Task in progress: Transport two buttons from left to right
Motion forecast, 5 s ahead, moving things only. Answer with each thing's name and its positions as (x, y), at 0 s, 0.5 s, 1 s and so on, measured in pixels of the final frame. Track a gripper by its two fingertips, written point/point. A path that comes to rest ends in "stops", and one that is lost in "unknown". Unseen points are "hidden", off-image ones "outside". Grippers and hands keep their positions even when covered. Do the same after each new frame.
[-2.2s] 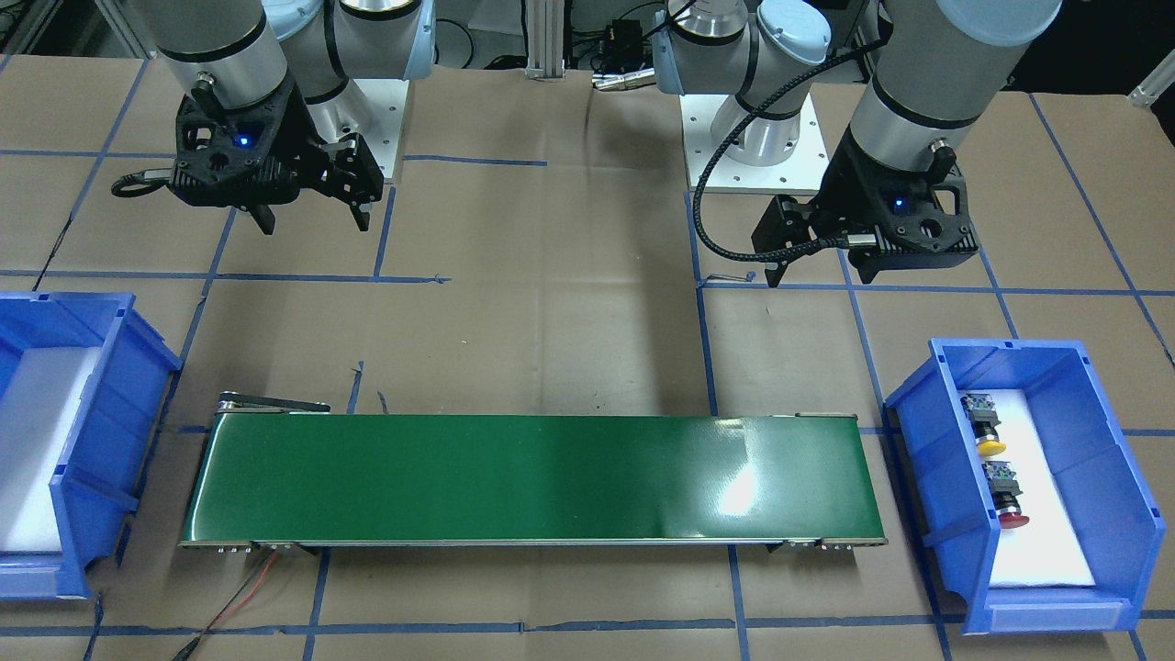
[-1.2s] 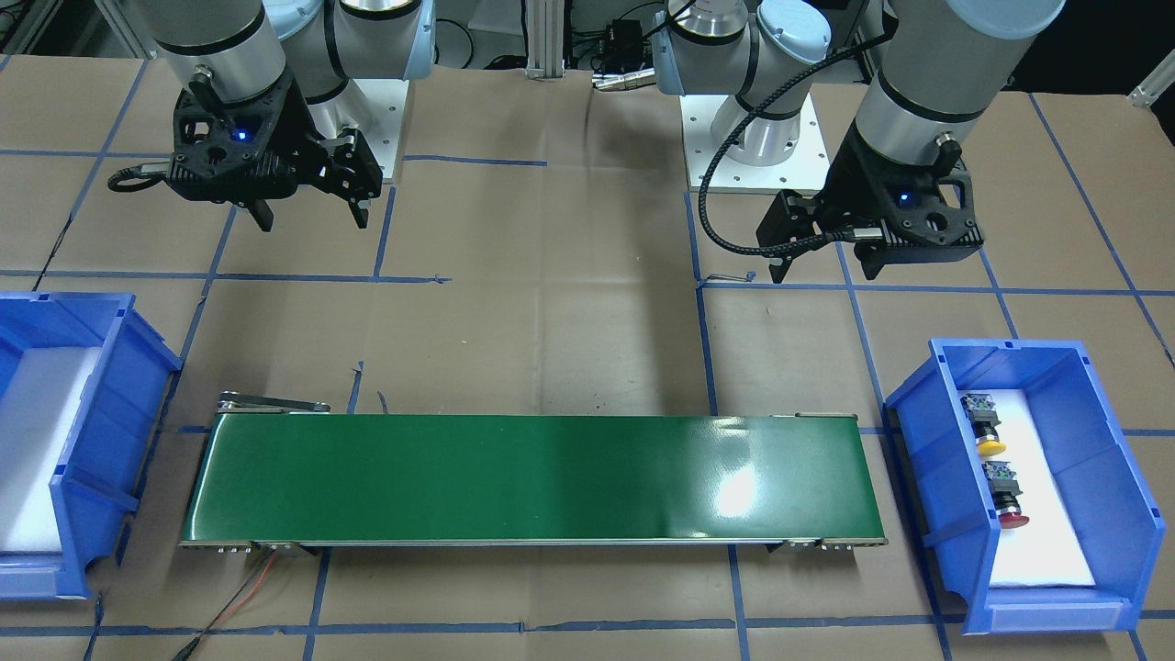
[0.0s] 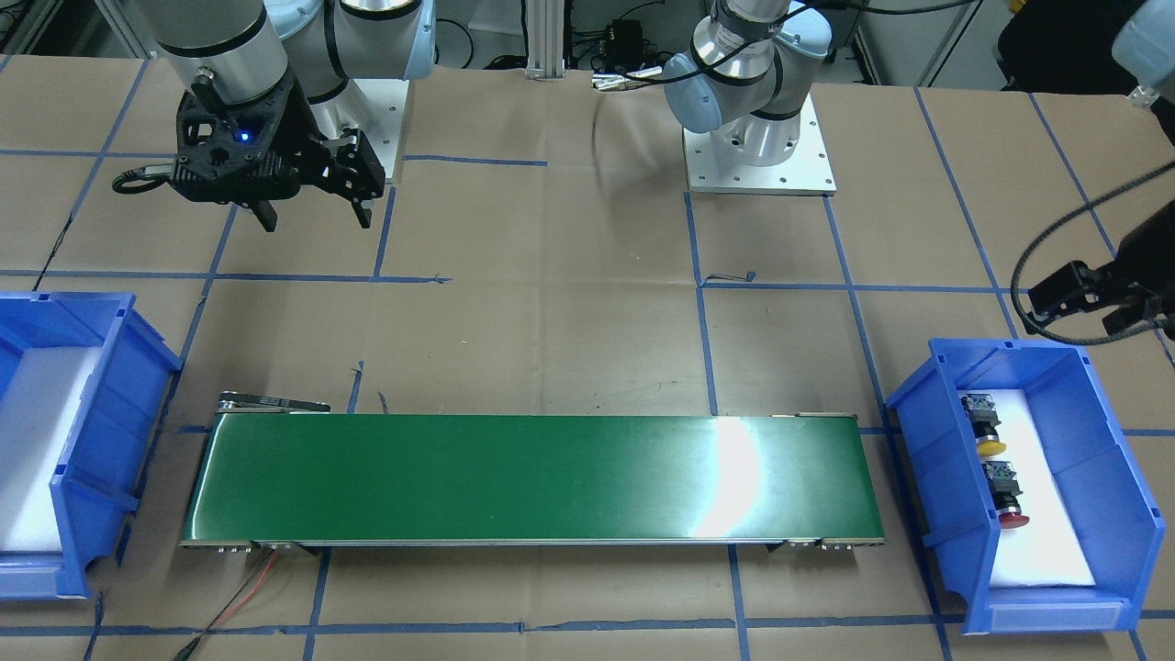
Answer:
yellow push button: (984, 424) (984, 424) (984, 424) (984, 424) (984, 422) (1007, 410) (1046, 393) (1045, 391) (925, 432) (804, 473) (779, 476)
robot's left gripper: (1103, 330)/(1028, 329) (1096, 384)/(1026, 383) (1055, 419)/(991, 418) (1013, 426)/(953, 425) (1008, 425)/(952, 425) (1000, 427)/(973, 427) (1056, 400)/(1026, 400) (1074, 396)/(1042, 396) (940, 436)/(908, 441) (812, 471)/(781, 477) (787, 468)/(757, 474)

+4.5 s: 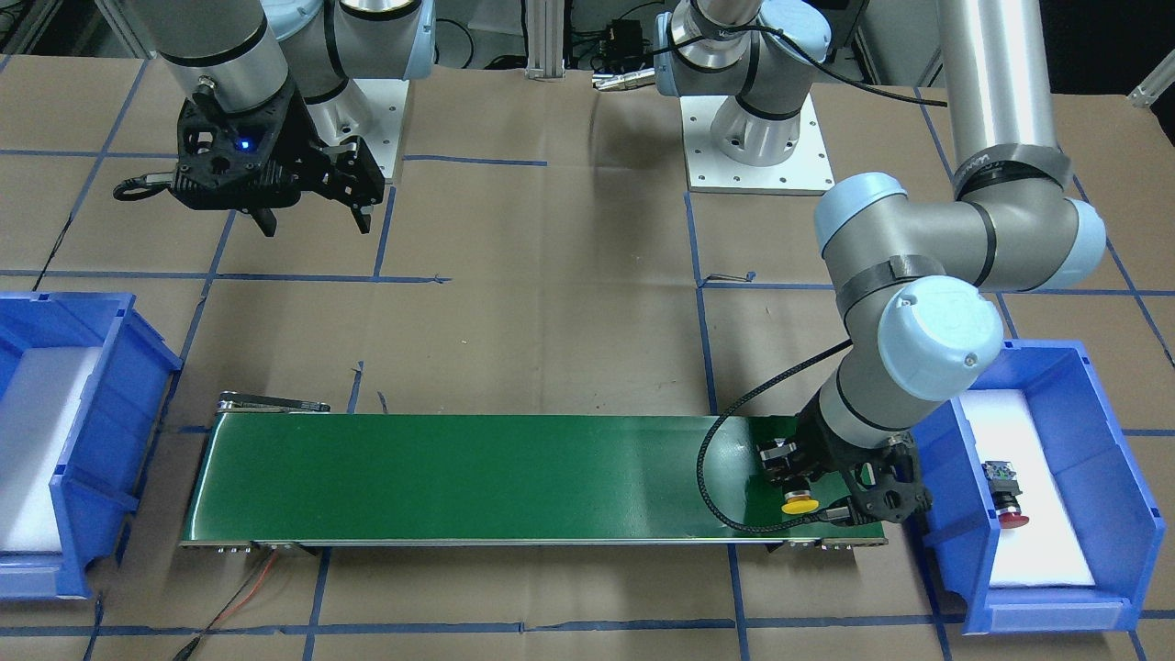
yellow push button: (793, 477) (778, 476) (761, 476) (741, 476) (721, 476) (701, 476) (682, 476) (664, 476) (645, 476) (626, 476) (607, 476)
red push button: (1004, 494) (1004, 494) (1004, 494) (1004, 494) (1004, 494) (1004, 494) (1004, 494) (1004, 494) (1004, 494) (1004, 494) (1022, 477)
robot's left gripper: (808, 472)/(777, 478) (786, 468)/(756, 474) (811, 470)/(753, 481) (868, 444)/(788, 454) (942, 423)/(857, 433) (1073, 423)/(993, 431) (1123, 434)/(1049, 434) (1096, 471)/(1026, 470) (1059, 492)/(992, 491) (1041, 493)/(977, 492) (1023, 497)/(992, 497)

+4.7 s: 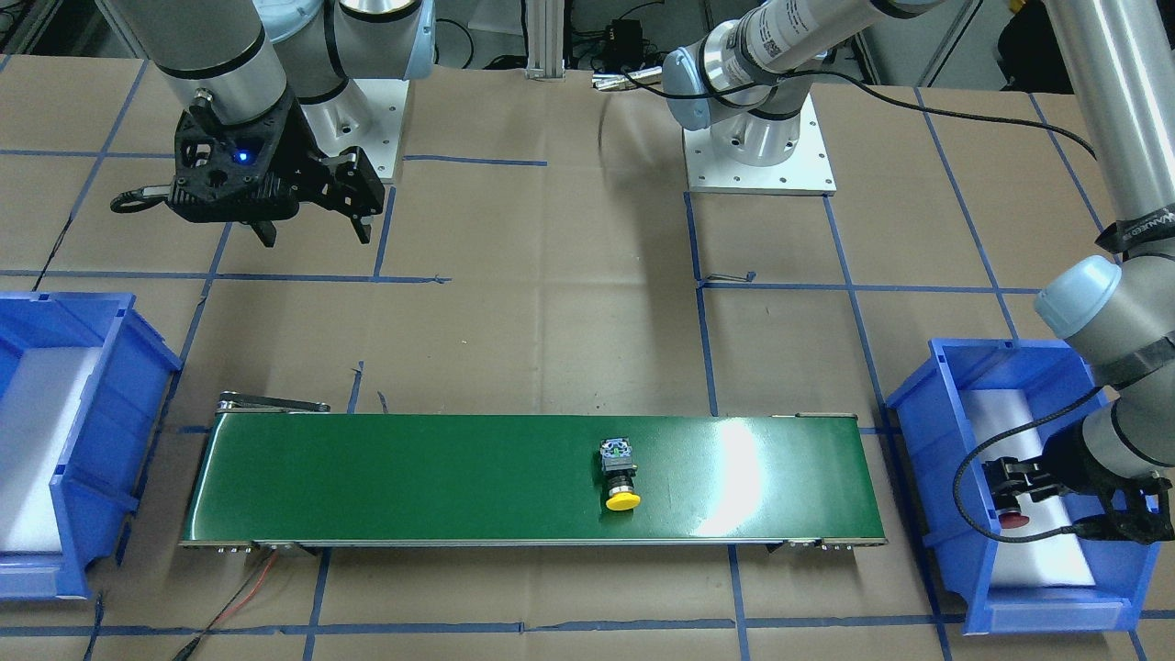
yellow push button: (619, 476) (599, 476) (580, 476) (560, 476) (538, 476) (518, 476) (498, 476) (478, 476) (457, 476) (437, 476) (416, 476)
red push button: (1004, 494) (1033, 466) (1062, 439) (1086, 414) (1035, 422) (933, 433) (842, 445) (819, 460) (796, 470) (775, 470) (756, 470)
robot's left gripper: (1036, 494)/(980, 493) (1029, 499)/(1000, 499) (1066, 478)/(1034, 479) (1099, 419)/(1065, 420) (1046, 430)/(1011, 432) (927, 439)/(892, 442) (851, 441)/(818, 445) (829, 459)/(798, 465) (827, 463)/(788, 471) (861, 447)/(789, 459) (864, 379)/(784, 384)
robot's right gripper: (364, 239)/(278, 241) (364, 247)/(277, 250) (363, 247)/(276, 250) (364, 253)/(277, 256) (366, 275)/(279, 278) (369, 321)/(283, 323) (369, 360)/(283, 362) (370, 400)/(284, 403) (382, 423)/(295, 430) (418, 415)/(337, 429) (411, 438)/(334, 447)

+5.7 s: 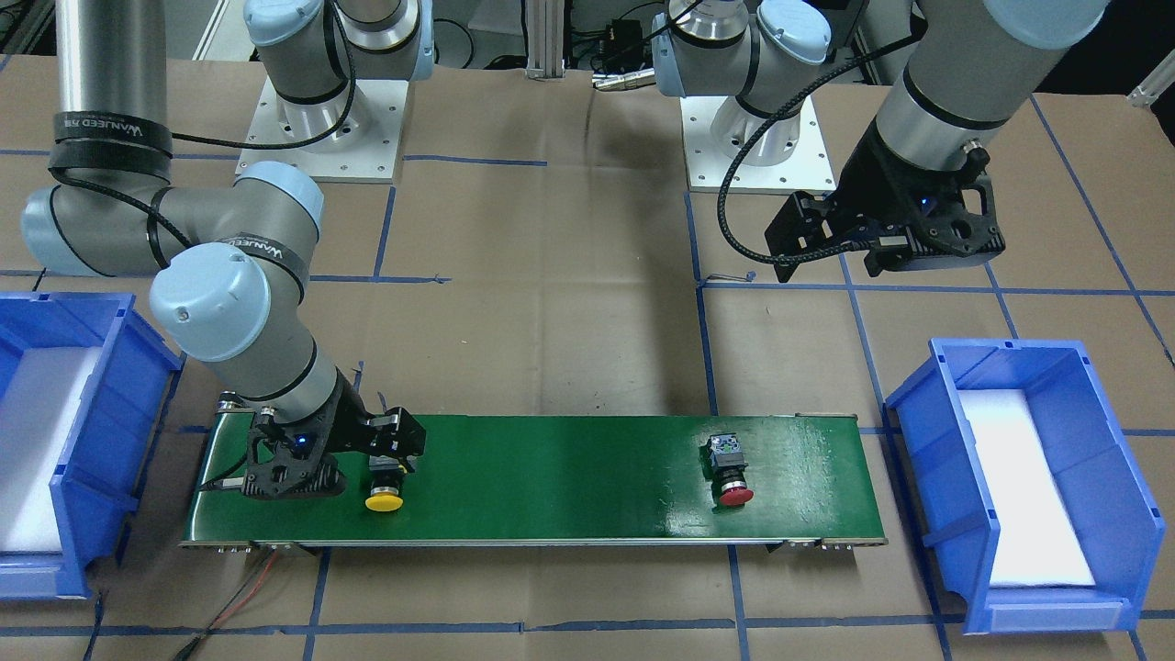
yellow push button: (386, 476) (348, 471) (310, 467) (211, 437) (109, 407) (8, 376) (26, 381) (45, 385) (62, 389) stops
red push button: (729, 470) (711, 470) (693, 470) (674, 470) (654, 470) (635, 470) (617, 470) (599, 470) (580, 470) (561, 470) (542, 470)
robot's left gripper: (863, 272)/(782, 277) (846, 253)/(765, 258) stops
robot's right gripper: (410, 463)/(337, 468) (392, 466)/(337, 468) (336, 457)/(303, 456) (177, 434)/(138, 433) (17, 390)/outside (37, 375)/(1, 375) (71, 384)/(37, 384) (83, 385)/(51, 385) (92, 381)/(46, 381) (84, 376)/(8, 374) (40, 366)/outside

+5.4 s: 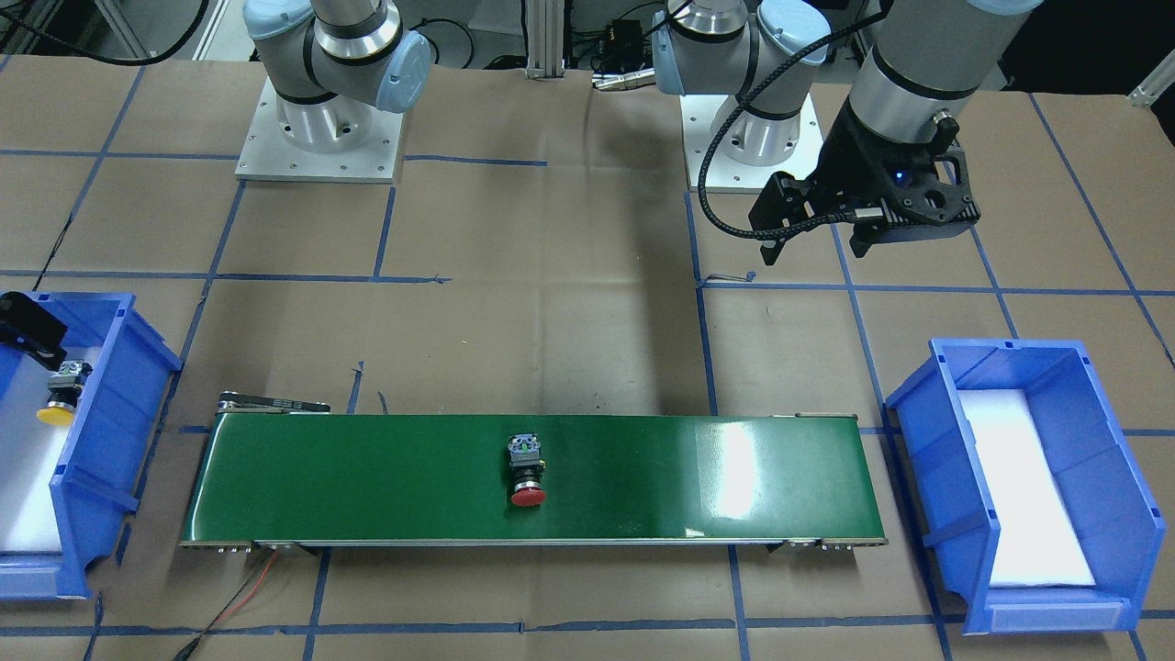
red push button: (525, 470) (505, 470) (486, 470) (466, 470) (446, 470) (426, 470) (406, 470) (385, 470) (334, 460) (231, 432) (130, 406)
robot's right gripper: (57, 362)/outside (160, 369)/(64, 361) (236, 371)/(141, 363) (276, 373)/(182, 367) (330, 375)/(239, 369) (388, 409)/(303, 409) (399, 436)/(319, 436) (411, 458)/(335, 459) (408, 467)/(337, 468) (333, 445)/(298, 443) (167, 405)/(124, 402)

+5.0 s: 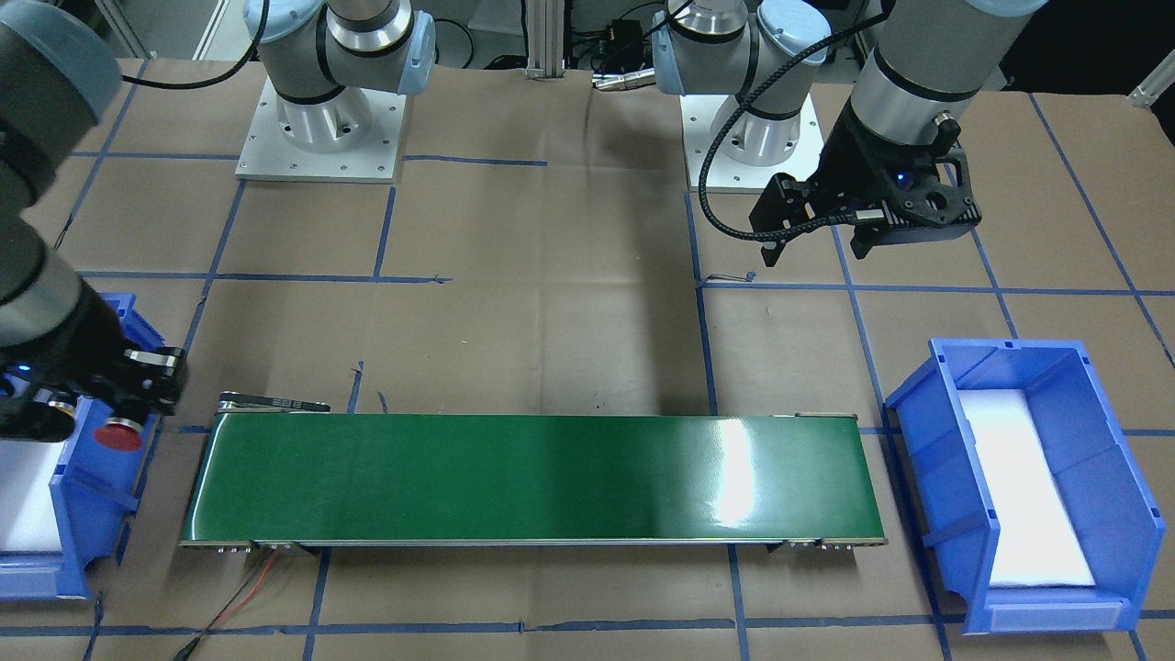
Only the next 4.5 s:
red push button: (130, 406) hidden hidden (0, 468) (10, 472) (22, 477) stops
robot's right gripper: (173, 406)/(130, 403) outside (6, 428)/outside (23, 454)/outside (52, 459)/(17, 463) (62, 470)/(11, 475) (29, 455)/outside (42, 377)/outside (190, 274)/(92, 263) (304, 214)/(215, 202)

